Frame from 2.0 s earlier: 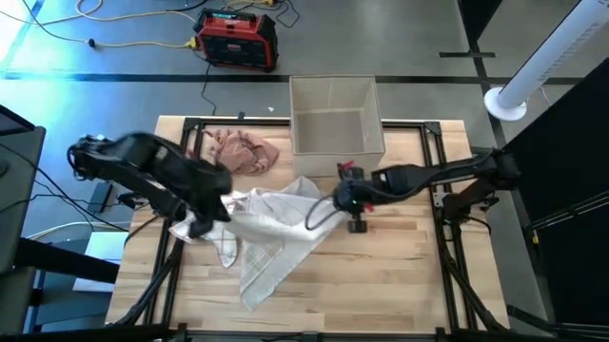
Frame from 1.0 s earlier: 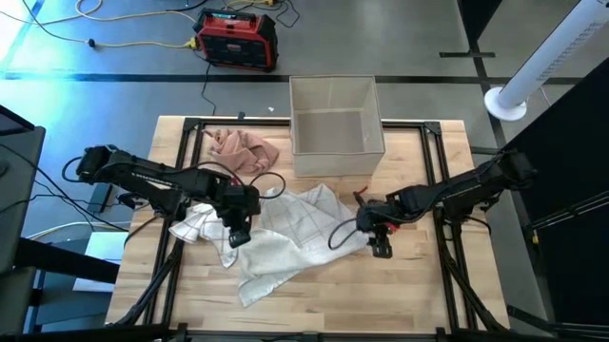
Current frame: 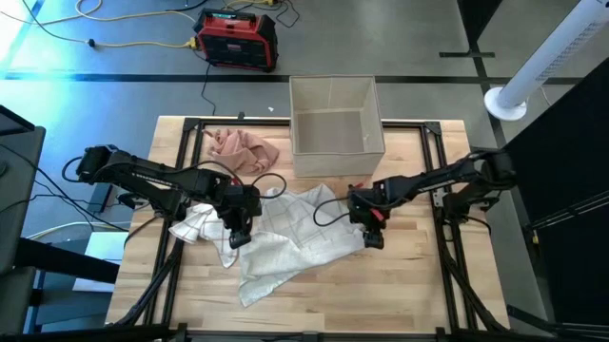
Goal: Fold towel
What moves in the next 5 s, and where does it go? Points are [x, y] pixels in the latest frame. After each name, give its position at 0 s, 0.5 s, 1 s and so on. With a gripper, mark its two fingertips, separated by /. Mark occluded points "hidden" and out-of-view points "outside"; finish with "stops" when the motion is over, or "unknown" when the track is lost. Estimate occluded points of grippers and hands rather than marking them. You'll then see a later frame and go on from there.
large white checked towel: [293, 239] [293, 239] [301, 236] [307, 218] [321, 228] [334, 237] [342, 240] [338, 231] [342, 204] [347, 170] [344, 223]
robot's left gripper: [249, 240]/[249, 241] [249, 240]/[249, 241] [246, 238]/[246, 238] [227, 161]/[227, 161] [214, 106]/[214, 107] [216, 180]/[216, 181] [199, 194]/[199, 195] [242, 148]/[242, 148] [257, 140]/[257, 141] [243, 94]/[244, 94] [222, 164]/[222, 165]
robot's right gripper: [367, 247]/[367, 238] [366, 245]/[366, 245] [376, 228]/[376, 228] [381, 143]/[381, 143] [416, 93]/[416, 93] [429, 190]/[429, 190] [486, 237]/[486, 237] [430, 158]/[430, 158] [413, 143]/[413, 143] [429, 113]/[429, 113] [409, 219]/[409, 219]

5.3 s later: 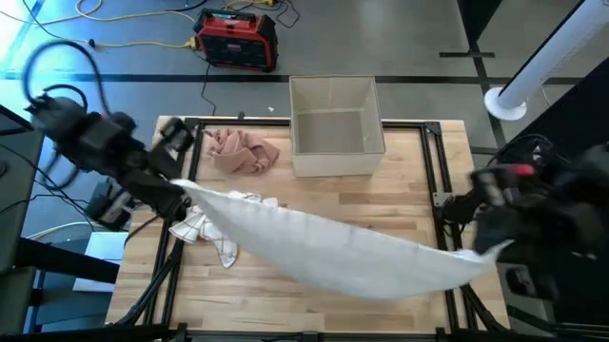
large white checked towel: [343, 255] [338, 223] [340, 215] [344, 212] [348, 211] [349, 220] [350, 228] [350, 234] [352, 235] [357, 237] [360, 238]
robot's left gripper: [190, 190]/[190, 191] [223, 134]/[223, 135] [233, 151]/[233, 152] [253, 156]/[253, 157] [259, 143]/[260, 144] [278, 153]/[278, 153] [286, 200]/[286, 201] [291, 240]/[291, 241] [290, 252]/[290, 253] [283, 249]/[284, 258] [293, 235]/[295, 244]
robot's right gripper: [469, 260]/[469, 260] [442, 137]/[442, 137] [402, 144]/[402, 144] [402, 151]/[402, 151] [422, 141]/[422, 141] [424, 155]/[424, 155] [423, 202]/[423, 202] [428, 241]/[428, 241] [426, 259]/[426, 259] [431, 268]/[430, 263] [429, 264]/[430, 254]

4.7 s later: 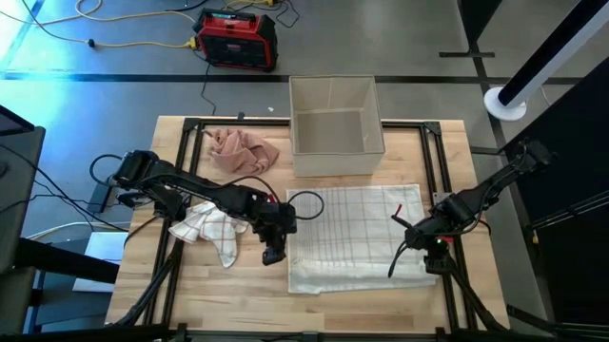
large white checked towel: [360, 238] [360, 238] [345, 241] [331, 243] [331, 243] [331, 244] [331, 246] [331, 247] [331, 248] [331, 248] [336, 256]
robot's left gripper: [284, 248]/[284, 257] [306, 226]/[308, 233] [294, 246]/[294, 246] [259, 221]/[259, 221] [266, 235]/[266, 235] [262, 259]/[262, 259] [264, 275]/[264, 275] [249, 285]/[249, 285] [277, 236]/[277, 236] [263, 253]/[263, 253] [254, 265]/[254, 265]
robot's right gripper: [432, 271]/[432, 262] [415, 249]/[416, 244] [399, 245]/[399, 245] [387, 244]/[387, 244] [396, 264]/[396, 264] [403, 264]/[403, 264] [406, 284]/[406, 284] [421, 291]/[421, 291] [392, 246]/[392, 246] [394, 262]/[394, 262] [402, 289]/[402, 289]

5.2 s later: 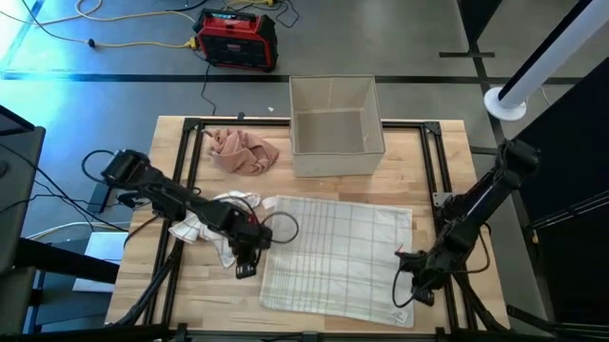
large white checked towel: [340, 261] [340, 261] [340, 261] [340, 261] [342, 260] [342, 260] [336, 259] [324, 250] [321, 250] [316, 264] [314, 266]
robot's left gripper: [253, 264]/[253, 264] [283, 199]/[283, 199] [277, 193]/[278, 198] [277, 193]/[277, 201] [276, 191]/[276, 200] [287, 191]/[287, 202] [278, 198]/[278, 199] [267, 179]/[267, 180] [261, 220]/[261, 220] [250, 251]/[250, 251] [247, 253]/[246, 259]
robot's right gripper: [413, 292]/[413, 292] [419, 232]/[419, 232] [412, 226]/[416, 217] [402, 216]/[407, 207] [406, 216]/[407, 215] [405, 215]/[405, 215] [403, 217]/[403, 217] [395, 200]/[395, 200] [389, 246]/[389, 246] [386, 286]/[386, 286] [384, 298]/[384, 292]

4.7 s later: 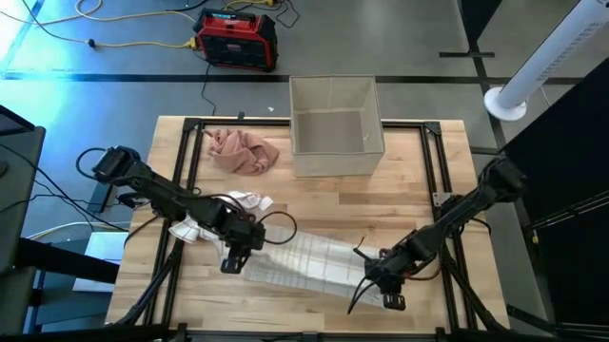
large white checked towel: [316, 265] [312, 267] [321, 261] [330, 254] [337, 249] [337, 249] [337, 249] [337, 249] [339, 247] [337, 247] [320, 246]
robot's left gripper: [248, 255]/[248, 255] [239, 247]/[238, 256] [252, 249]/[251, 257] [252, 252]/[252, 253] [265, 239]/[265, 239] [254, 234]/[254, 234] [248, 237]/[248, 237] [249, 234]/[249, 234] [254, 232]/[254, 232] stops
robot's right gripper: [383, 294]/[383, 294] [390, 300]/[390, 291] [375, 271]/[376, 268] [382, 261]/[382, 261] [395, 234]/[395, 234] [411, 242]/[412, 242] [401, 247]/[414, 247] [402, 247]/[403, 247] [403, 241]/[404, 241] [398, 240]/[399, 240] [356, 237]/[357, 237]

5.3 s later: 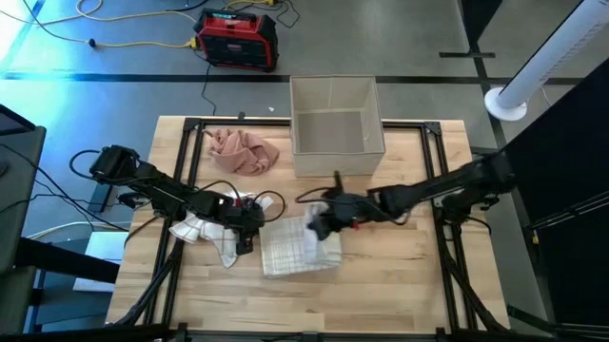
large white checked towel: [303, 243] [301, 244] [301, 244] [301, 244] [299, 247] [304, 246] [314, 247] [358, 247] [382, 241] [389, 235] [395, 229]
robot's left gripper: [259, 233]/[259, 233] [260, 232]/[260, 232] [259, 231]/[259, 231] [274, 223]/[274, 223] [275, 236]/[275, 236] [272, 227]/[272, 227] [254, 234]/[254, 234] [253, 234]/[253, 234] [253, 229]/[253, 229] stops
robot's right gripper: [310, 227]/[310, 227] [287, 241]/[288, 241] [286, 245]/[291, 243] [322, 229]/[322, 228] [323, 229]/[323, 229] [330, 228]/[330, 228] [325, 235]/[325, 235] [380, 245]/[380, 245] [406, 228]/[406, 228] [399, 226]/[399, 226] [391, 243]/[391, 243]

